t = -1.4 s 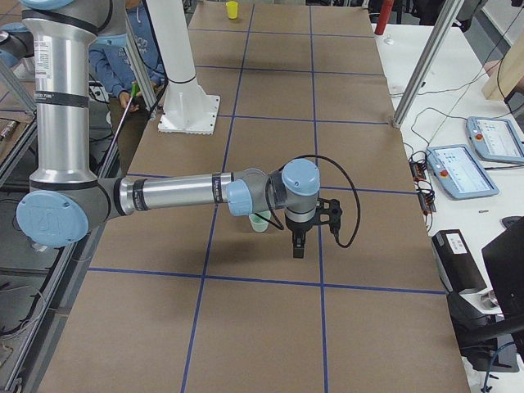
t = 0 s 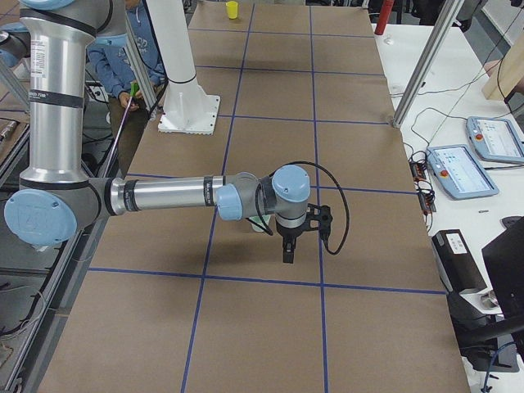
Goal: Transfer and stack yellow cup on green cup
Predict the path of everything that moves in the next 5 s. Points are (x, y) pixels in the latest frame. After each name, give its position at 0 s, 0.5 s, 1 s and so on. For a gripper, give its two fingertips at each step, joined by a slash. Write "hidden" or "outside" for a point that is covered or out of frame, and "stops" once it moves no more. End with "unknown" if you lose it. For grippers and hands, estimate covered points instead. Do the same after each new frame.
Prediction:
robot's left gripper: outside outside outside outside outside/(278, 6) (270, 7)/(278, 14) (263, 12)/(274, 18) (253, 8)/(266, 12) (240, 6)/(253, 7) (226, 10)/(238, 9) (223, 13)/(235, 11)
robot's right gripper: (291, 230)/(289, 258) (291, 230)/(289, 257) (291, 229)/(290, 256) (290, 230)/(289, 257) (288, 231)/(286, 258) (286, 227)/(283, 254) (287, 225)/(285, 252) (287, 225)/(286, 252) (283, 227)/(283, 254) (277, 231)/(276, 258) (274, 233)/(273, 260)

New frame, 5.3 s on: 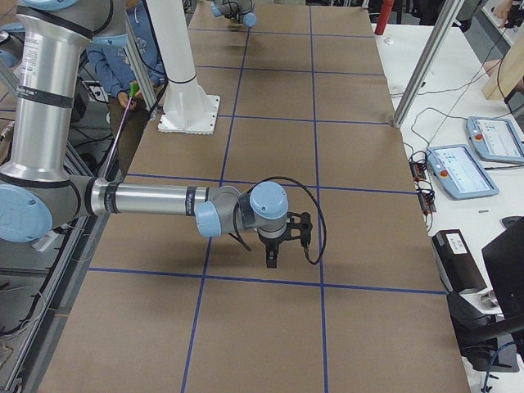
yellow cup: hidden hidden hidden hidden hidden (272, 5) (301, 20) (325, 39) (328, 63) (324, 72) (319, 82)
robot's left gripper: (223, 13)/(235, 12) (223, 14)/(235, 12) (224, 12)/(234, 11) (224, 2)/(232, 1) outside (264, 7)/(272, 10) (294, 20)/(301, 23) (325, 42)/(328, 46) (328, 69)/(323, 74) (323, 84)/(317, 89) (317, 92)/(309, 97)
robot's right gripper: (274, 233)/(273, 260) (275, 232)/(274, 259) (276, 231)/(275, 258) (276, 229)/(275, 256) (280, 223)/(281, 250) (289, 219)/(290, 246) (289, 216)/(291, 243) (290, 210)/(293, 236) (291, 196)/(296, 222) (297, 186)/(302, 212) (310, 157)/(316, 181)

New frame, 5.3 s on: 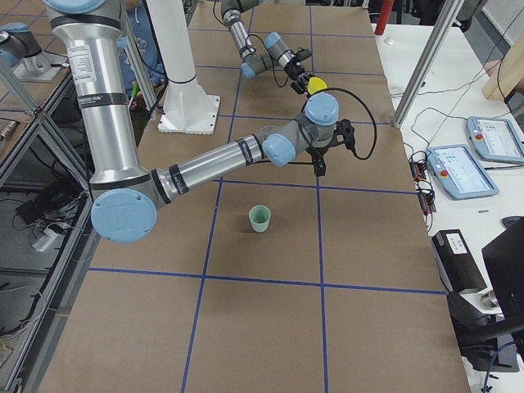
yellow cup: (316, 87) (305, 93) (295, 99) (286, 105) (280, 112) (277, 111) (275, 108) (274, 107) (274, 107) (275, 107) (280, 120)
robot's left gripper: (316, 100)/(307, 106) (310, 108)/(299, 113) (300, 100)/(289, 105) (289, 104)/(275, 108) (283, 107)/(270, 111) (281, 106)/(270, 109) (280, 100)/(268, 103) (281, 99)/(269, 102) (281, 99)/(269, 102) stops
robot's right gripper: (311, 133)/(316, 155) (300, 103)/(304, 123) (291, 92)/(294, 111) (287, 86)/(290, 106) (285, 88)/(288, 107) (284, 91)/(288, 110) (282, 95)/(285, 114) (280, 96)/(283, 112) (277, 96)/(281, 113) (276, 98)/(278, 111) (275, 104)/(276, 107)

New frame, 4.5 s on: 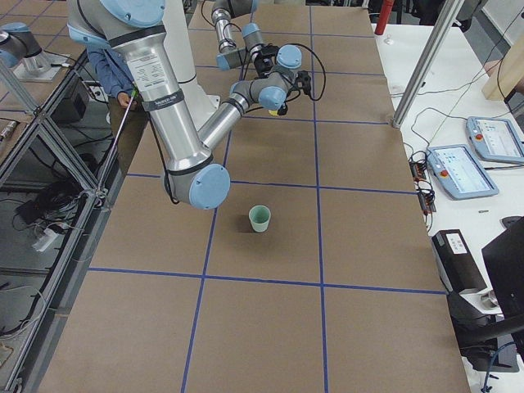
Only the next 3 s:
yellow cup: (274, 106) (279, 119) (285, 132) (289, 142) (290, 147) (291, 152) (292, 156)
robot's left gripper: (282, 98)/(269, 101) (284, 97)/(271, 101) (288, 89)/(270, 94) (286, 82)/(269, 86) (289, 78)/(272, 83) (295, 74)/(283, 79) (316, 60)/(309, 69)
robot's right gripper: (276, 97)/(279, 112) (275, 103)/(276, 107) (282, 113)/(282, 115) (300, 132)/(300, 132) (302, 143)/(302, 143) (303, 145)/(303, 155) (310, 154)/(309, 176)

